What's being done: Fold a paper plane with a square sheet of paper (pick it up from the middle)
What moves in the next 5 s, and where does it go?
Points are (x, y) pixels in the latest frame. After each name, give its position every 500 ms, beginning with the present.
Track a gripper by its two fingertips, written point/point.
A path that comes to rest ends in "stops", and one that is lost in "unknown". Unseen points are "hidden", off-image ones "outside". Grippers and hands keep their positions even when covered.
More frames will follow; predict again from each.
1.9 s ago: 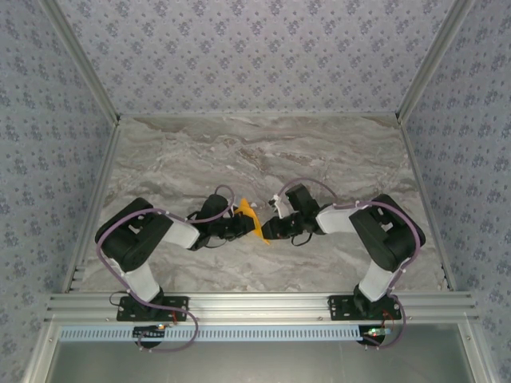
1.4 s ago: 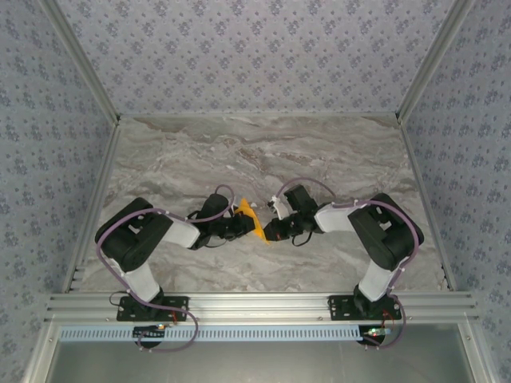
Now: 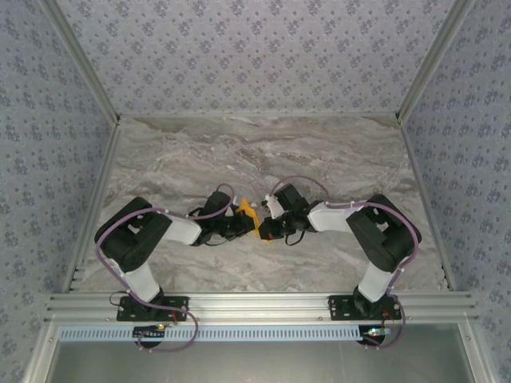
robot's left gripper: (255, 227)/(255, 227) (254, 227)/(255, 227) (254, 227)/(255, 227) (255, 227)/(255, 227) (255, 227)/(255, 227) (255, 228)/(255, 228) (255, 227)/(256, 227) (255, 227)/(255, 227) (253, 220)/(256, 220) (251, 222)/(253, 222) (241, 217)/(242, 217)
robot's right gripper: (259, 236)/(260, 236) (264, 239)/(264, 239) (267, 241)/(268, 241) (269, 242)/(269, 242) (258, 237)/(259, 236) (266, 243)/(266, 243) (267, 238)/(267, 237) (260, 233)/(260, 233) stops

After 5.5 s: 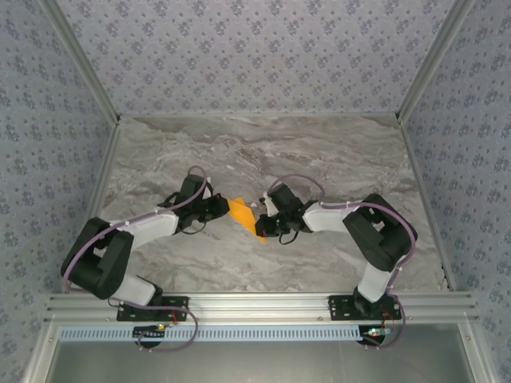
robot's left gripper: (226, 208)/(228, 207) (250, 216)/(251, 216) (248, 218)/(248, 218) (244, 219)/(245, 219) (224, 216)/(224, 216) (236, 209)/(237, 209) (237, 208)/(238, 208) (231, 209)/(231, 209) (210, 210)/(211, 209) (216, 206)/(217, 205) (234, 214)/(235, 214)

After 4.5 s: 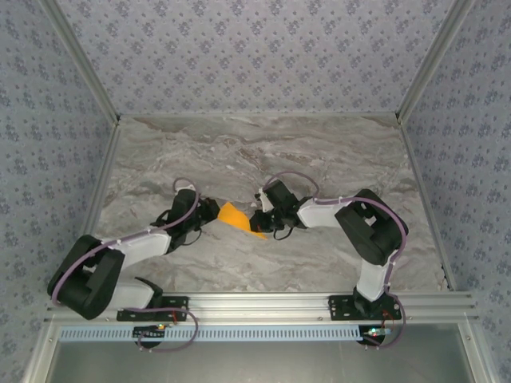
orange paper plane: (236, 219) (238, 219) (237, 219) (239, 220) (240, 220) (257, 199) (272, 186) (273, 204) (263, 214) (263, 212) (259, 213)
robot's left gripper: (215, 206)/(216, 205) (234, 214)/(235, 214) (205, 213)/(208, 211) (196, 209)/(213, 200) (186, 216)/(209, 205) (185, 217)/(208, 206) (188, 217)/(211, 206) (193, 221)/(216, 209) (200, 221)/(221, 210) (225, 220)/(244, 214) (253, 213)/(268, 214)
robot's right gripper: (251, 229)/(252, 229) (251, 229)/(252, 229) (251, 229)/(252, 229) (252, 220)/(263, 220) (246, 222)/(252, 221) (249, 219)/(249, 219) (276, 191)/(276, 190) (267, 208)/(268, 208) (246, 223)/(252, 221) (267, 207)/(282, 208) (293, 207)/(312, 216)

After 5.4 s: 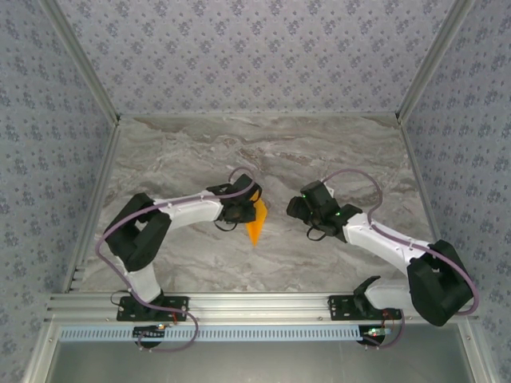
robot's right gripper: (293, 207)/(313, 216) (267, 211)/(284, 214) (256, 212)/(264, 213) (262, 212)/(263, 212) (267, 214)/(270, 215) (261, 210)/(270, 212) (256, 226)/(265, 226) (257, 226)/(266, 226) (257, 226)/(268, 225) (255, 225)/(266, 224) (252, 225)/(263, 223)

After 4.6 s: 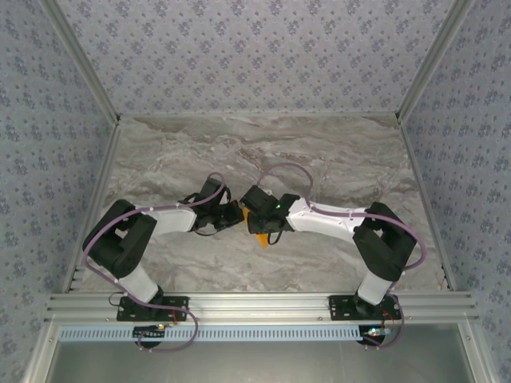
orange paper plane: (255, 219) (255, 219) (257, 218) (260, 212) (264, 198) (268, 185) (271, 177) stops
robot's left gripper: (243, 218)/(243, 218) (243, 218)/(243, 218) (242, 218)/(243, 218) (215, 213)/(234, 204) (200, 219)/(223, 207) (194, 220)/(217, 208) (188, 221)/(213, 210) (186, 222)/(211, 211) (165, 184)/(193, 173) (121, 202)/(149, 188) (127, 201)/(155, 192)
robot's right gripper: (254, 225)/(265, 224) (253, 224)/(264, 223) (258, 226)/(265, 225) (264, 224)/(268, 223) (266, 226)/(271, 225) (269, 217)/(271, 217) (276, 185)/(278, 185) (275, 185)/(279, 185) (276, 147)/(300, 150) (360, 177)/(388, 190) (356, 189)/(384, 197)

